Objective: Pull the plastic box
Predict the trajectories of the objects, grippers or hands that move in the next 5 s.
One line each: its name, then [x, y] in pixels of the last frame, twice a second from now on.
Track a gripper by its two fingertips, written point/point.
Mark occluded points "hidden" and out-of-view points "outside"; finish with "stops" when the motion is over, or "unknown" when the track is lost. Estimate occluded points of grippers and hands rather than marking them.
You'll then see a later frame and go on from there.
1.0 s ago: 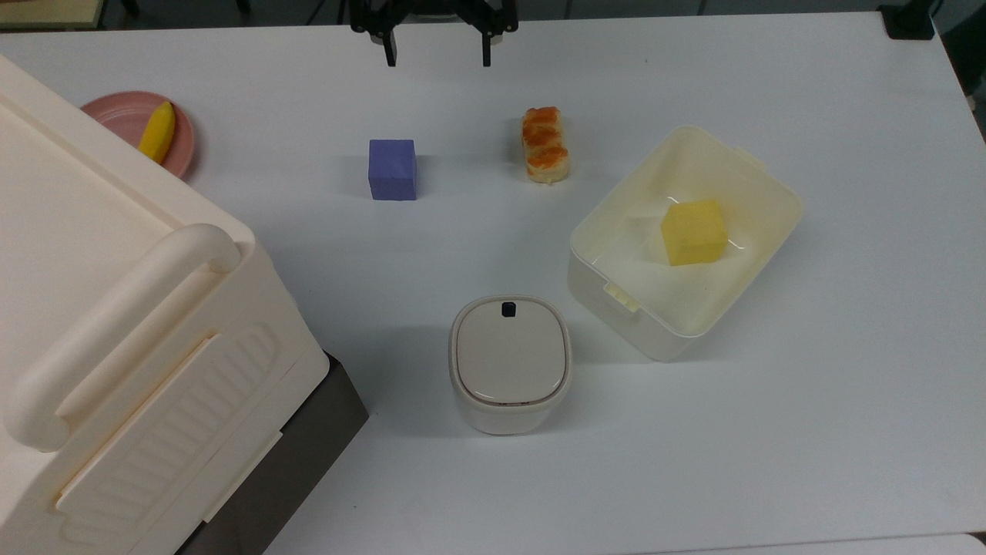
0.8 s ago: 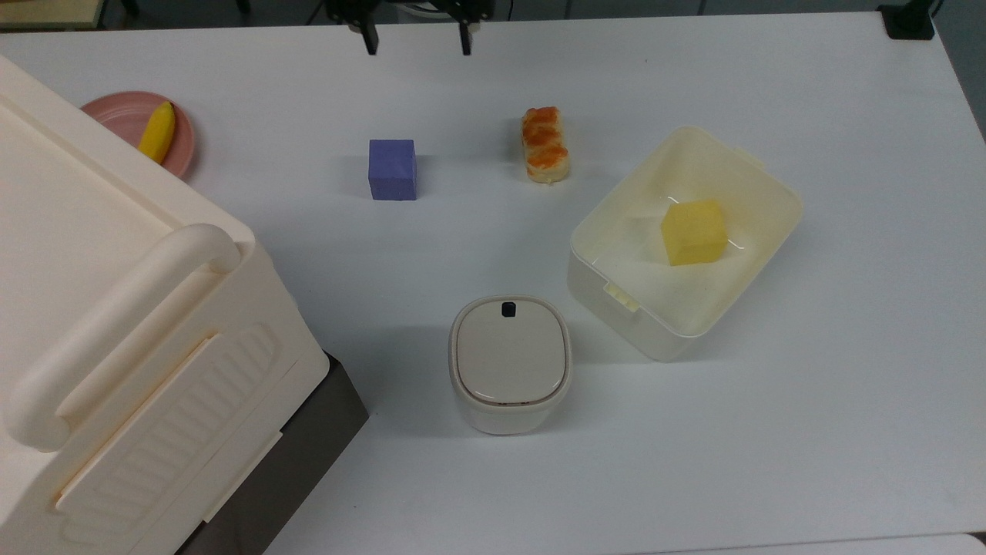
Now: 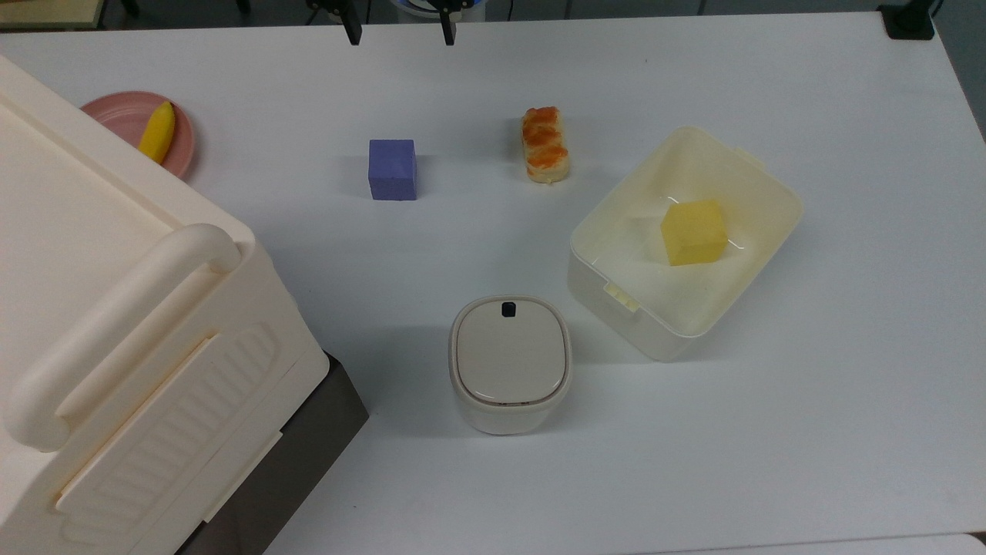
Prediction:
translucent plastic box: [684, 244] [684, 244] [684, 244] [684, 244] [684, 244] [684, 244] [684, 244] [684, 244] [684, 244] [678, 238] [662, 226]
yellow cube: [695, 233] [695, 233] [695, 233] [695, 233] [695, 233] [695, 233] [695, 233] [695, 233] [695, 233] [689, 225] [670, 211]
gripper: [361, 38]/[447, 38] [365, 39]/[450, 39] [369, 41]/[455, 40] [424, 77]/[509, 67] [513, 130]/[579, 89] [578, 182]/[620, 131] [631, 202]/[662, 150] [641, 214]/[667, 162] [636, 224]/[660, 172] [621, 224]/[645, 173] [603, 210]/[628, 160]

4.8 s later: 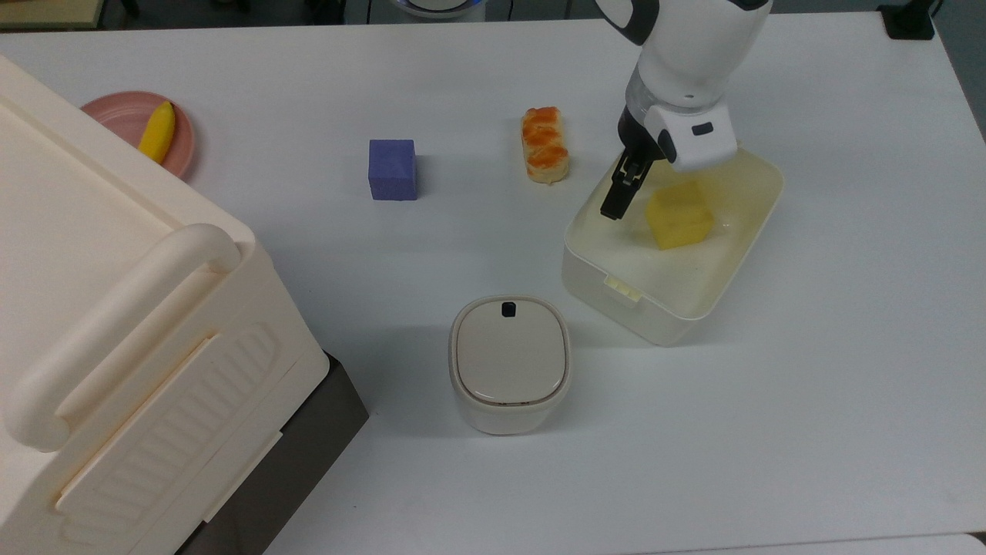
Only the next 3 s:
translucent plastic box: [670, 230] [652, 221] [630, 217] stops
yellow cube: [679, 216] [658, 206] [637, 202] stops
gripper: [613, 214]/[636, 164] [583, 211]/[608, 161] [552, 208]/[581, 160] [555, 199]/[599, 159] [559, 163]/[633, 150] [362, 16]/[449, 35] [340, 8]/[427, 28]

